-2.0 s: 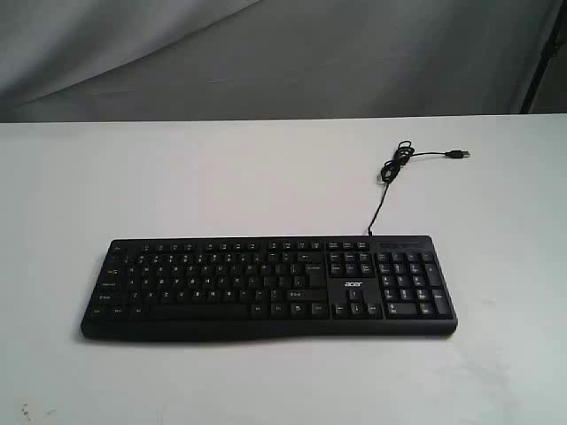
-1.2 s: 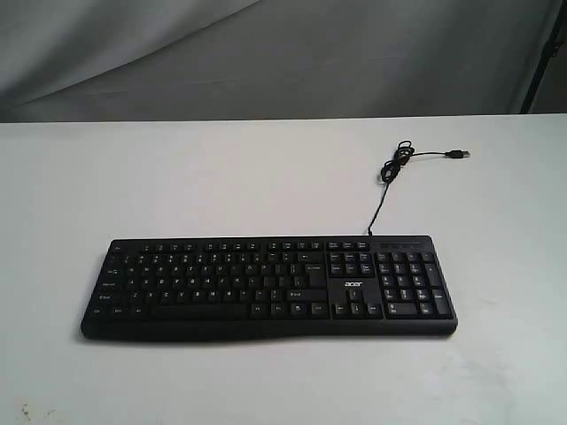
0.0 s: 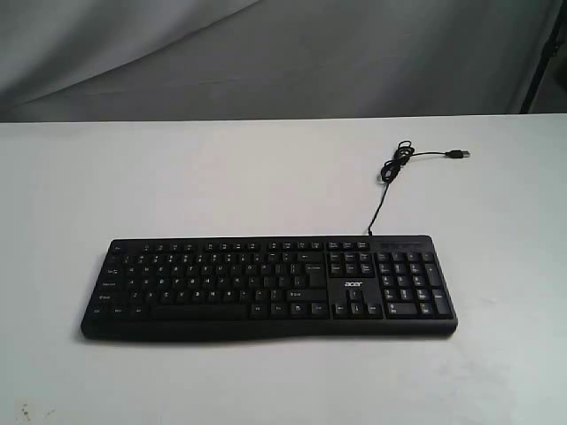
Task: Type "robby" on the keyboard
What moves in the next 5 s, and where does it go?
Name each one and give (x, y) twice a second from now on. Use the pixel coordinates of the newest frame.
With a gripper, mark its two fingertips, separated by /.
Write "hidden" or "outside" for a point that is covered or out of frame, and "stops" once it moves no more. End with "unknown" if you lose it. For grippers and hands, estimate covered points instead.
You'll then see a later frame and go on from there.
robot's right gripper: outside outside outside outside (296, 67)/(296, 67) (188, 265)/(188, 265) (162, 287)/(162, 287) (156, 264)/(156, 264) (170, 252)/(170, 252) (167, 262)/(167, 262) (171, 266)/(171, 266)

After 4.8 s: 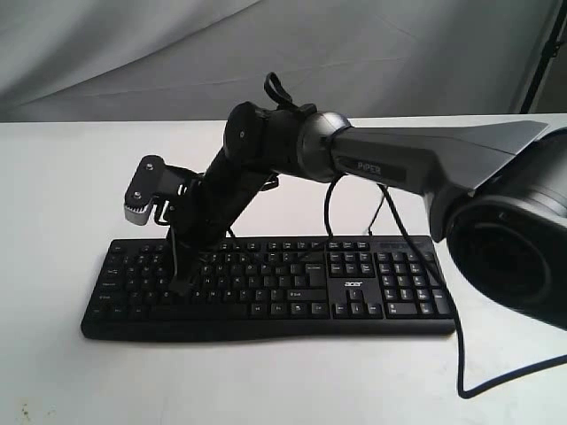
robot's right gripper: (169, 266)/(169, 266) (171, 263)/(171, 263) (171, 266)/(171, 266) (171, 266)/(171, 266) (171, 268)/(171, 268) (166, 248)/(166, 248) (240, 267)/(240, 267) (239, 265)/(239, 265) (240, 265)/(240, 265) (240, 266)/(240, 266) (189, 276)/(189, 276)

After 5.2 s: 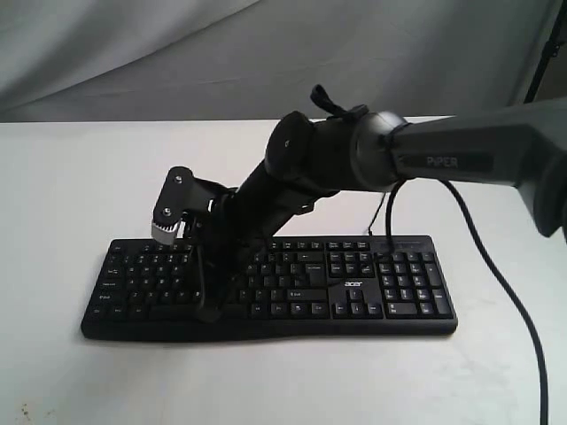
robot's right gripper: (187, 284)/(187, 284) (188, 289)/(188, 289) (188, 286)/(188, 286) (188, 284)/(188, 284) (188, 291)/(188, 291) (188, 293)/(188, 293) (183, 280)/(183, 280) (186, 288)/(186, 288) (187, 290)/(187, 290) (188, 296)/(188, 296) (182, 266)/(182, 266)

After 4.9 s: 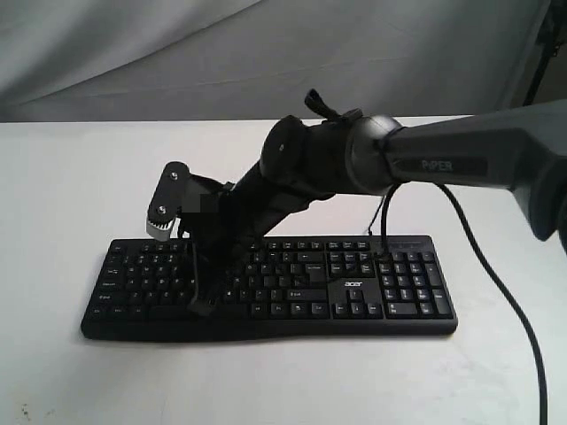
robot's right gripper: (183, 272)/(183, 272) (192, 258)/(192, 258) (198, 269)/(198, 269) (199, 271)/(199, 271) (186, 223)/(186, 223) (208, 198)/(208, 198) (252, 175)/(252, 175) (334, 0)/(334, 0) outside outside outside

